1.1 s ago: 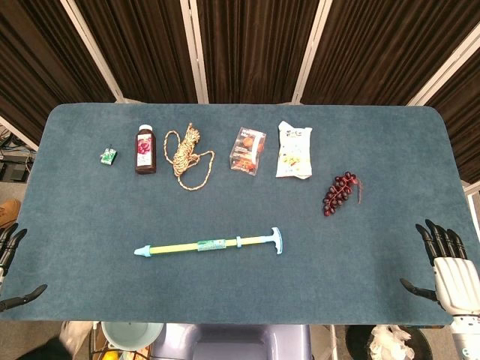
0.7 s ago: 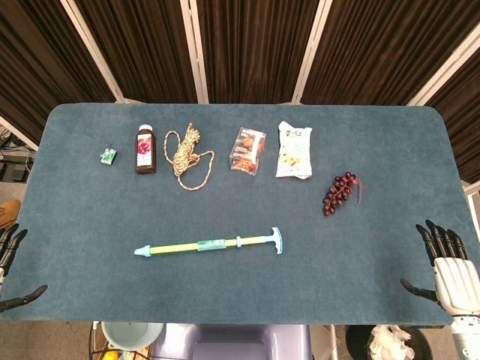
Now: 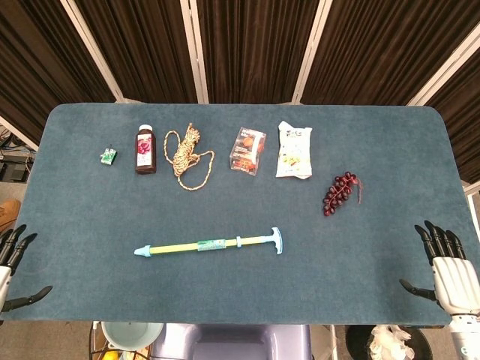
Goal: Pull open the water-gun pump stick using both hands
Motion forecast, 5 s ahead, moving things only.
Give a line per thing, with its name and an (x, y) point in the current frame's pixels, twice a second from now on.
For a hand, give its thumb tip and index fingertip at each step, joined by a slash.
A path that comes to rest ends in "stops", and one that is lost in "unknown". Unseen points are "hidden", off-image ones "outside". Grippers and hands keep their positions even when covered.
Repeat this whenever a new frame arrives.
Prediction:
blue and yellow water-gun pump stick: (210, 245) (210, 245) (210, 245) (210, 245) (210, 245) (209, 241) (214, 235) (228, 246) (238, 252) (244, 251) (245, 248)
left robot hand: (52, 287)/(37, 234) (75, 274)/(67, 241) (119, 262)/(115, 235) (145, 256)/(140, 238) (155, 255)/(150, 239) (162, 257)/(157, 242) (167, 260)/(162, 247) (179, 268)/(176, 253) (189, 269)/(186, 254) (196, 267)/(193, 252) (197, 264)/(194, 249)
right robot hand: (400, 281)/(415, 226) (400, 281)/(414, 227) (400, 281)/(414, 227) (399, 280)/(413, 226) (397, 279)/(412, 226) (397, 278)/(412, 225) (397, 279)/(412, 225) (393, 279)/(405, 229) (367, 273)/(376, 232) (327, 262)/(334, 232) (299, 256)/(309, 231)

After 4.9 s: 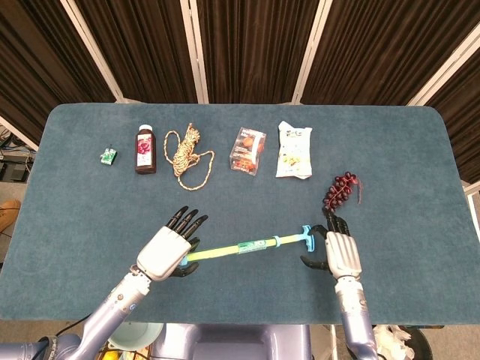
blue and yellow water-gun pump stick: (245, 248) (245, 247) (247, 249) (248, 250) (249, 251) (250, 248) (253, 237) (264, 231) (263, 226) (244, 219) (246, 220)
left robot hand: (197, 264)/(193, 249) (199, 263)/(194, 248) (201, 264)/(196, 250) (203, 265)/(197, 251) (203, 265)/(197, 251) (201, 264)/(195, 250) (194, 260)/(188, 245) (178, 258)/(172, 244) (166, 258)/(160, 244) (158, 259)/(151, 246) (146, 271)/(152, 223)
right robot hand: (301, 257)/(311, 231) (291, 252)/(299, 234) (288, 248)/(296, 233) (289, 248)/(296, 233) (292, 250)/(299, 237) (298, 246)/(305, 233) (317, 230)/(323, 215) (351, 220)/(359, 206) (379, 218)/(388, 203) (395, 218)/(406, 200) (393, 225)/(405, 201)

